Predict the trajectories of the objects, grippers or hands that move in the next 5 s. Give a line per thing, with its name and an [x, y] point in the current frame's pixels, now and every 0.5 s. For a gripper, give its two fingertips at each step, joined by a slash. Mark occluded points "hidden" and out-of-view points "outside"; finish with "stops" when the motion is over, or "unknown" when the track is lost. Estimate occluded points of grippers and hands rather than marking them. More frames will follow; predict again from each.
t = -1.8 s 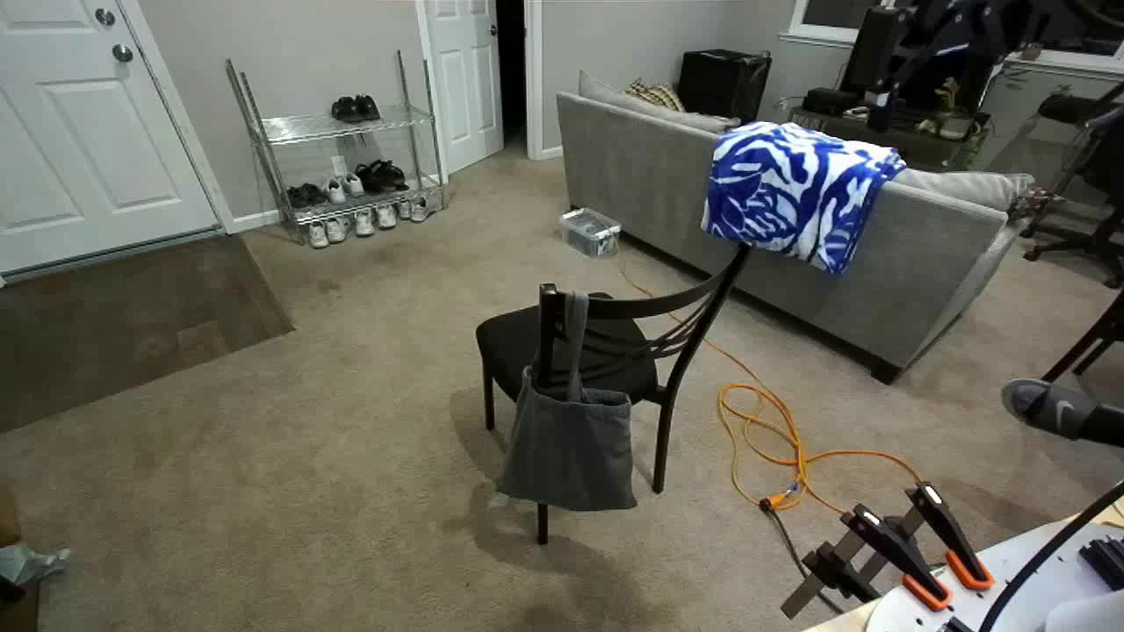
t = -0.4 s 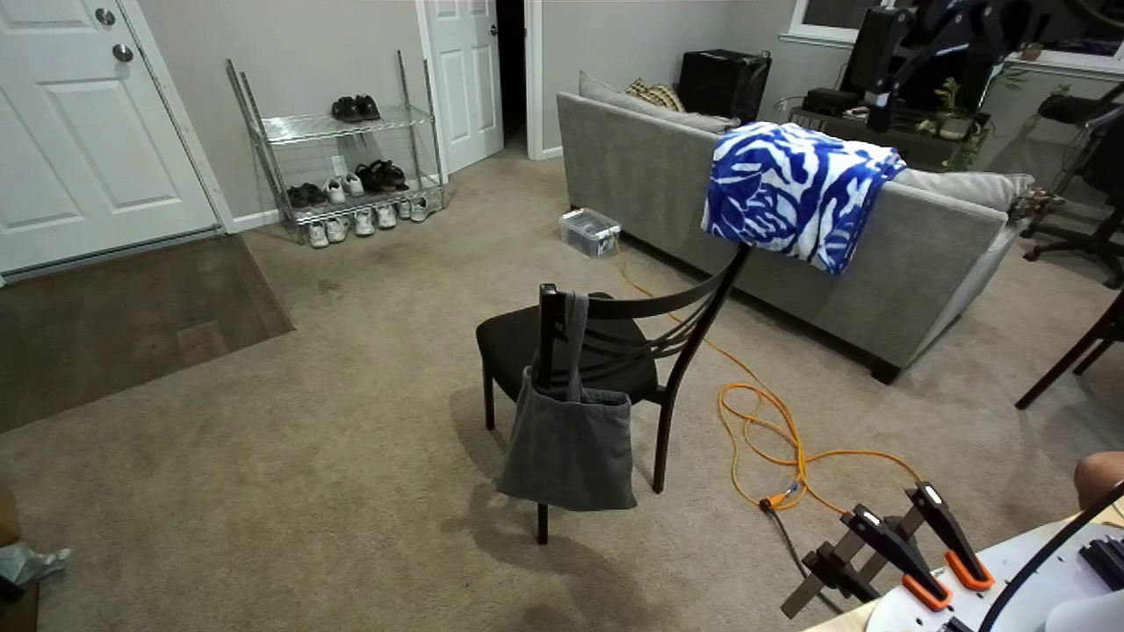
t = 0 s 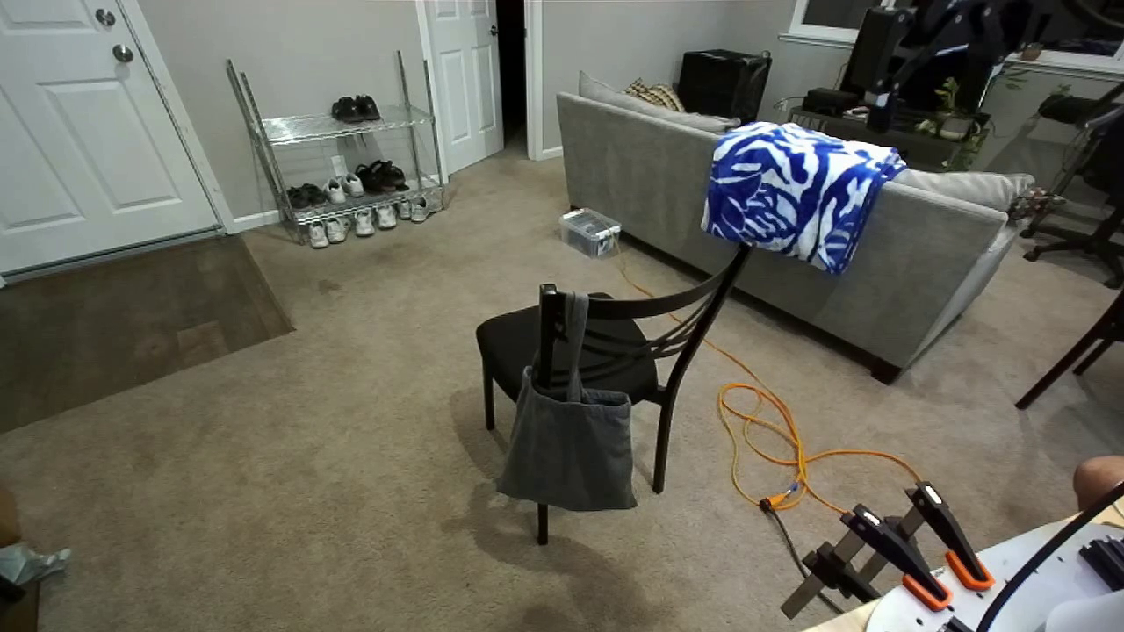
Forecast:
gripper: [963, 107]/[881, 129] [963, 107]/[881, 129] [963, 107]/[881, 129] [963, 107]/[881, 129] [963, 107]/[881, 129] [963, 107]/[881, 129] [963, 107]/[881, 129] [963, 107]/[881, 129] [963, 107]/[881, 129] [960, 111]/[879, 133] [902, 68]/[834, 99]

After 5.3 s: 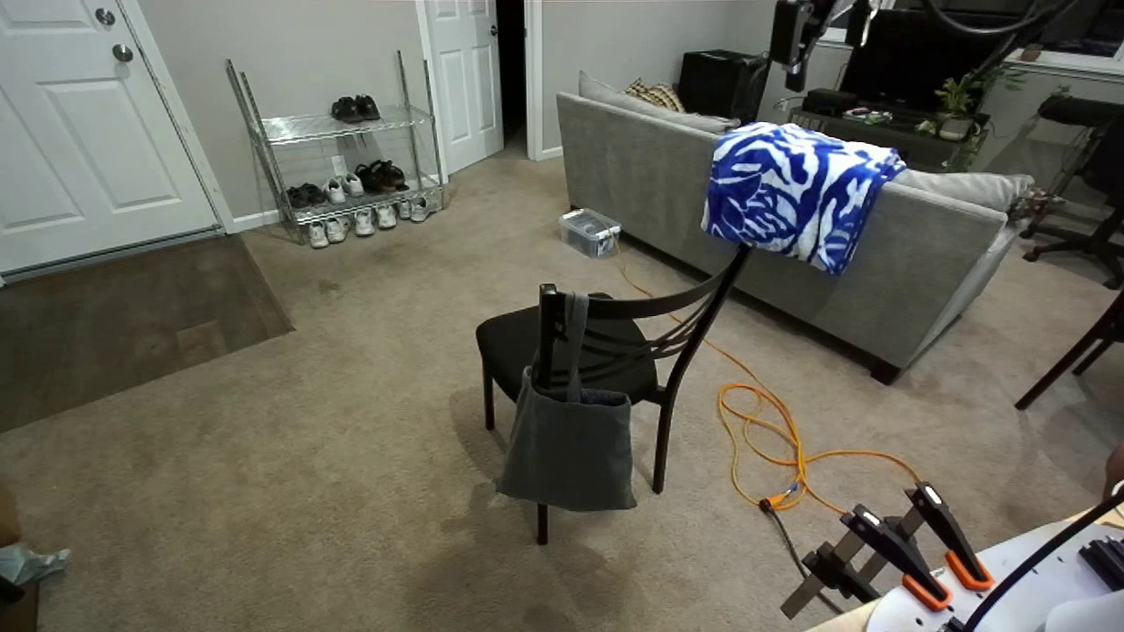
gripper: [854, 45]/[798, 86] [753, 33]/[714, 80] [756, 34]/[717, 81] [701, 17]/[682, 61] [606, 32]/[606, 74] [533, 68]/[550, 107] [519, 102]/[544, 136] [518, 103]/[543, 138] [506, 157]/[533, 192] [504, 241]/[533, 277] [531, 285]/[556, 323]

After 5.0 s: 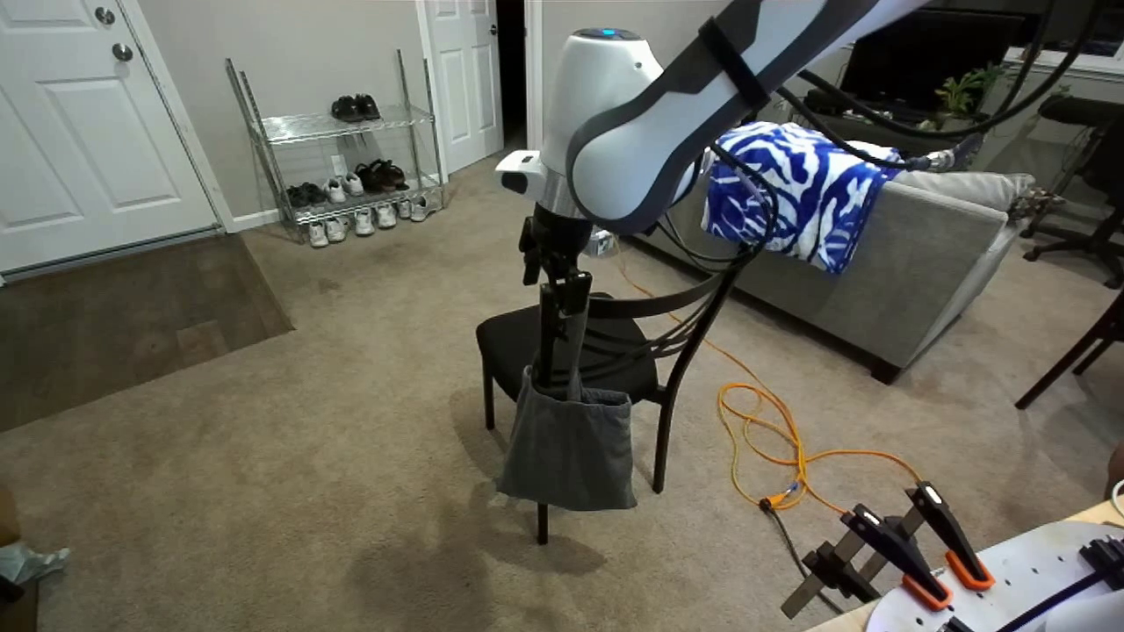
gripper: [531, 285]/[556, 323] [568, 290]/[592, 329] [605, 279]/[628, 318] [603, 247]/[624, 284] [575, 243]/[594, 278] [560, 267]/[579, 298] [560, 282]/[579, 311] [572, 290]/[590, 318] [575, 296]/[589, 320] [576, 298]/[582, 308] [577, 298]/[580, 304]

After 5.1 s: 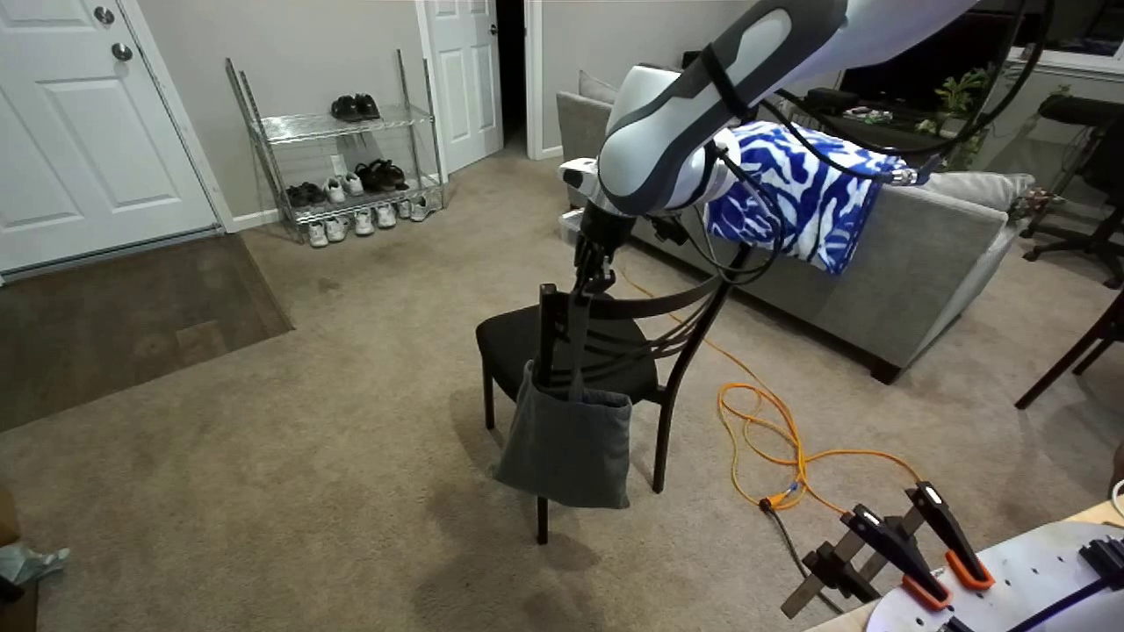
gray tote bag: [565, 432] [557, 416] [559, 398] [576, 374] [567, 361] [553, 366] [515, 407] [552, 494] [586, 524] [620, 550] [645, 535]
gripper: [578, 297]/[580, 304] [575, 279]/[576, 282] [580, 255]/[582, 259] [603, 201]/[604, 205] [586, 185]/[587, 189] [541, 170]/[543, 173] [515, 241]/[519, 243] [544, 320]/[548, 323] [590, 370]/[594, 373] [633, 399]/[637, 403] [676, 392]/[679, 396]

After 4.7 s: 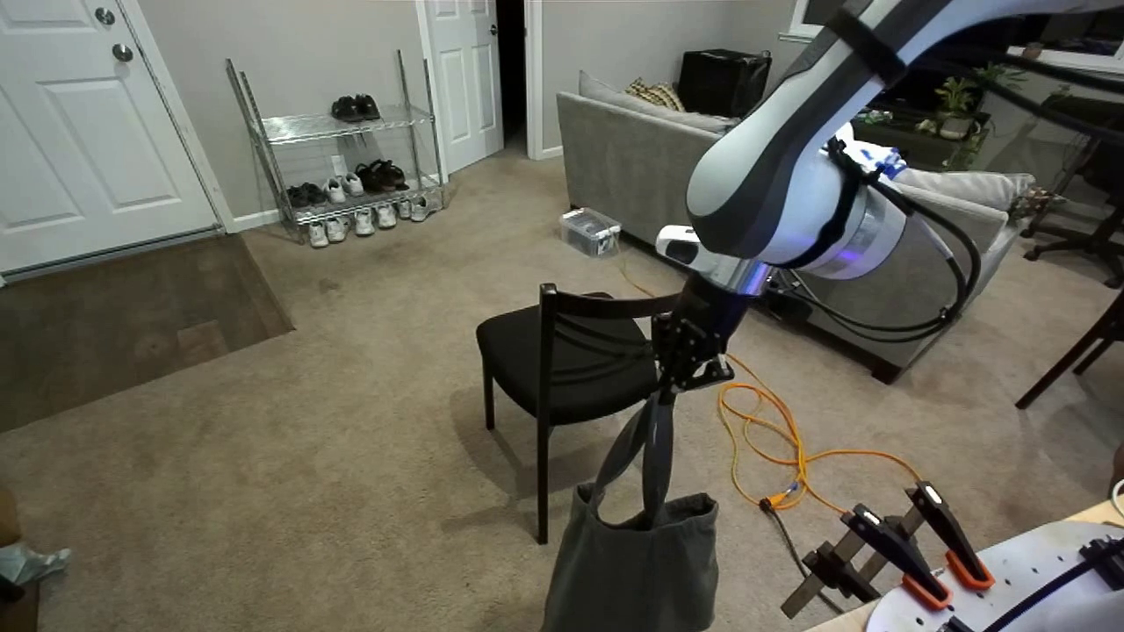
gray tote bag: [636, 562] [652, 515] [661, 526] [657, 522] [659, 520] [714, 539] [801, 537] [794, 486] [794, 479] [794, 484] [797, 470]
gripper: [658, 399]/[662, 402] [688, 385]/[691, 389] [695, 378]/[698, 382] [695, 378]/[698, 382] [702, 383]/[704, 387] [776, 406]/[778, 409] [851, 406]/[854, 410] [885, 364]/[887, 367] [873, 348]/[875, 351] [873, 349]/[875, 352] [887, 346]/[889, 349]

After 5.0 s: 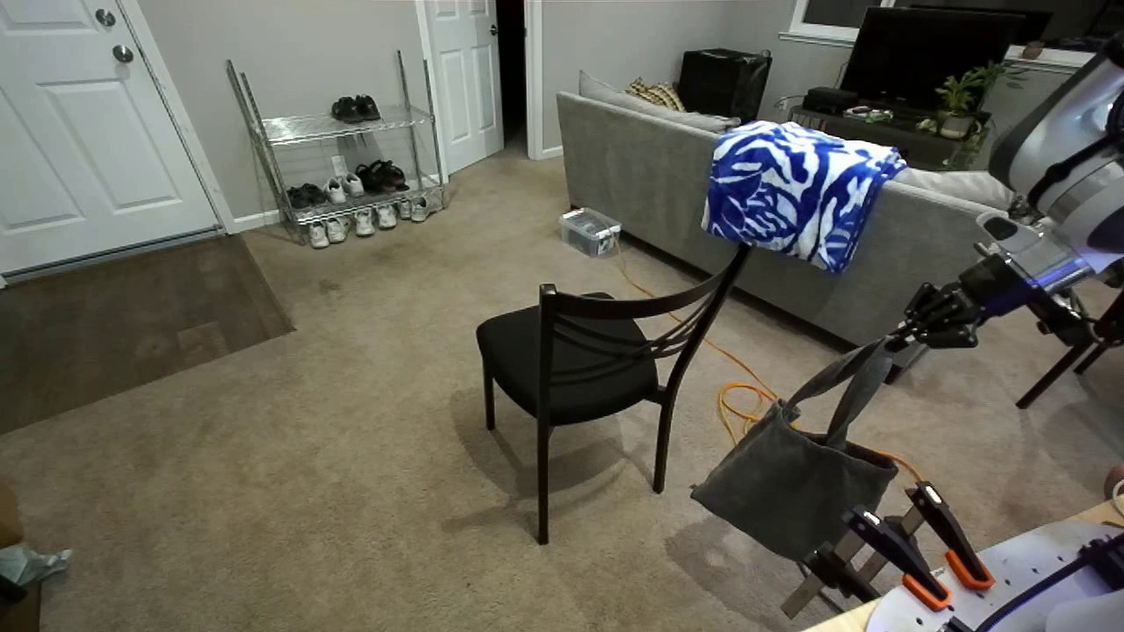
gray tote bag: [797, 470] [869, 449] [862, 407] [833, 375] [859, 359] [806, 350] [807, 367] [827, 363] [790, 348] [784, 371] [788, 393]
gripper: [887, 346]/[889, 349] [957, 314]/[960, 317] [940, 264]/[943, 266] [935, 222]/[937, 224] [920, 199]/[922, 201] [886, 196]/[888, 197] [864, 221]/[865, 222] [872, 220]/[873, 221] [855, 212]/[856, 214] [839, 231]/[840, 232] [850, 246]/[851, 248]

